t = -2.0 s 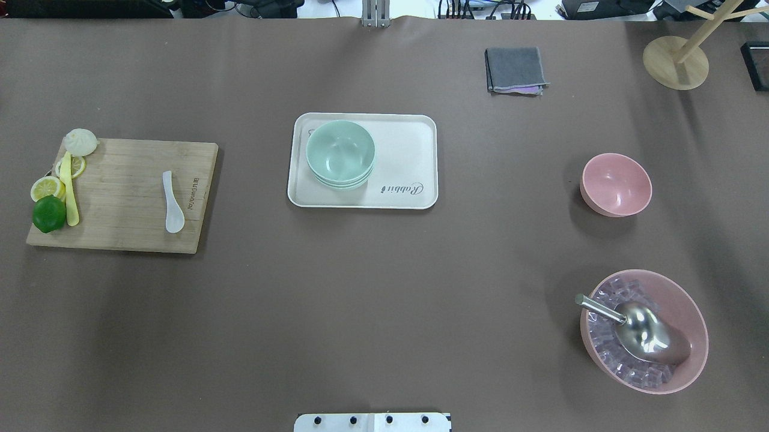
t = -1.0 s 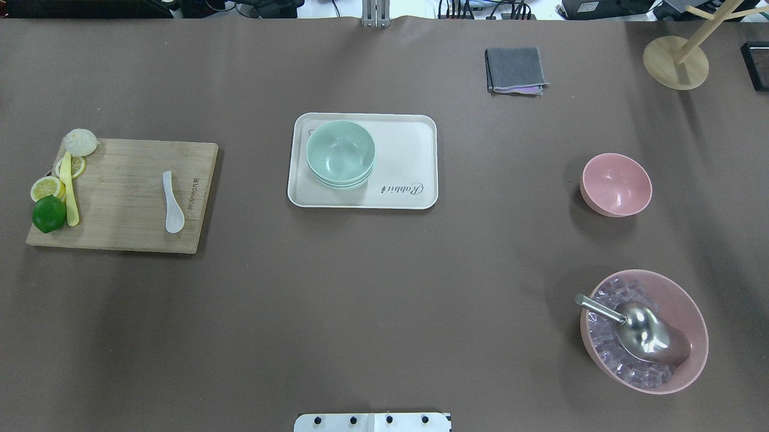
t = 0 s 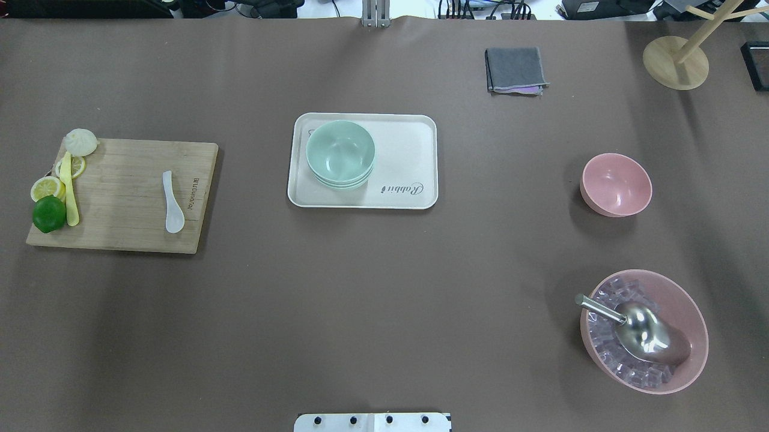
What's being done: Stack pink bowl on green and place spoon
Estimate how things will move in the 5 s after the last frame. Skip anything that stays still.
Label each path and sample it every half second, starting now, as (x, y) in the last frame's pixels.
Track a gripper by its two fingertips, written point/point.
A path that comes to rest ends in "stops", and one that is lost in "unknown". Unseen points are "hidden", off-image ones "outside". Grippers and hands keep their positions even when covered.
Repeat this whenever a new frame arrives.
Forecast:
small pink bowl: (616, 185) (616, 185) (616, 185) (616, 185) (616, 185) (617, 185) (618, 185) (588, 169) (500, 131) (405, 106) (350, 115)
robot's left gripper: outside outside outside outside outside outside outside outside/(6, 121) (70, 131)/(113, 117) (128, 161)/(170, 147) (138, 171)/(180, 158)
robot's right gripper: outside (768, 135)/outside (718, 154)/(757, 141) (661, 166)/(699, 157) (640, 179)/(675, 170) (631, 186)/(663, 177) (639, 188)/(650, 185) (621, 168)/(623, 168) (535, 129)/(537, 129) (432, 119)/(435, 120) (381, 134)/(383, 135)

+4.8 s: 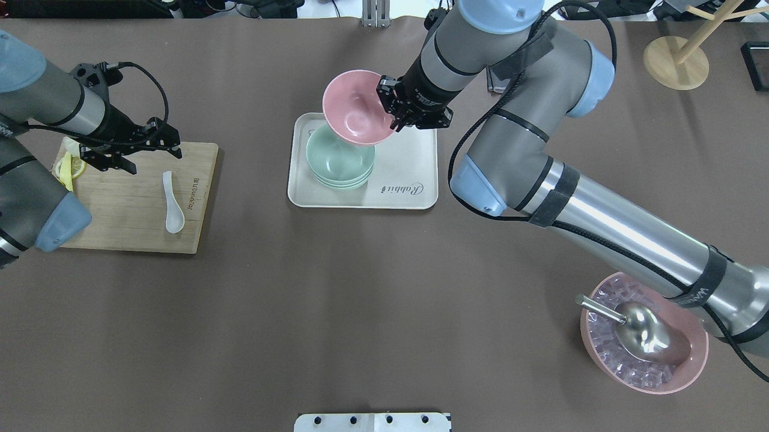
small pink bowl: (359, 107) (338, 125) (333, 132) (330, 138) (335, 144) (340, 149) stops
robot's left gripper: (137, 169)/(178, 155) (139, 173)/(181, 159) (144, 184)/(186, 171) (151, 191)/(190, 180) (152, 191)/(189, 180) (156, 193)/(185, 184) (169, 191)/(173, 189) (170, 191)/(174, 190) (178, 189)/(178, 189) (181, 189)/(182, 189) (165, 192)/(189, 184)
robot's right gripper: (395, 126)/(397, 127) (372, 143)/(374, 145) (365, 154)/(367, 155) (363, 156)/(365, 157) (367, 156)/(369, 157) (362, 136)/(390, 151) (378, 89)/(420, 116) (388, 72)/(430, 100) (396, 65)/(437, 95) (405, 64)/(445, 94) (411, 66)/(451, 95)

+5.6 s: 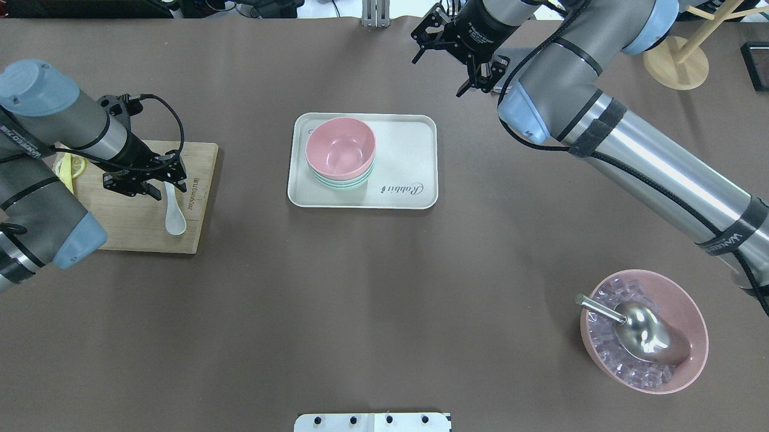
white ceramic spoon: (174, 208) (175, 208) (176, 208) (189, 202) (241, 172) (314, 133) (328, 140) stops
robot's left gripper: (160, 196)/(183, 189) (157, 199)/(180, 191) (160, 200)/(179, 194) (178, 193)/(185, 191) (236, 159)/(243, 156) (307, 119)/(314, 115) (307, 121)/(336, 109) (216, 128)/(258, 119) (81, 121)/(124, 129) outside/(32, 151) outside
robot's right gripper: (417, 62)/(457, 92) (421, 58)/(461, 89) (440, 49)/(480, 81) (529, 30)/(567, 62) (598, 38)/(634, 68) (609, 43)/(646, 72) (609, 43)/(645, 72) (625, 60)/(662, 82) (692, 97)/(732, 103) outside outside

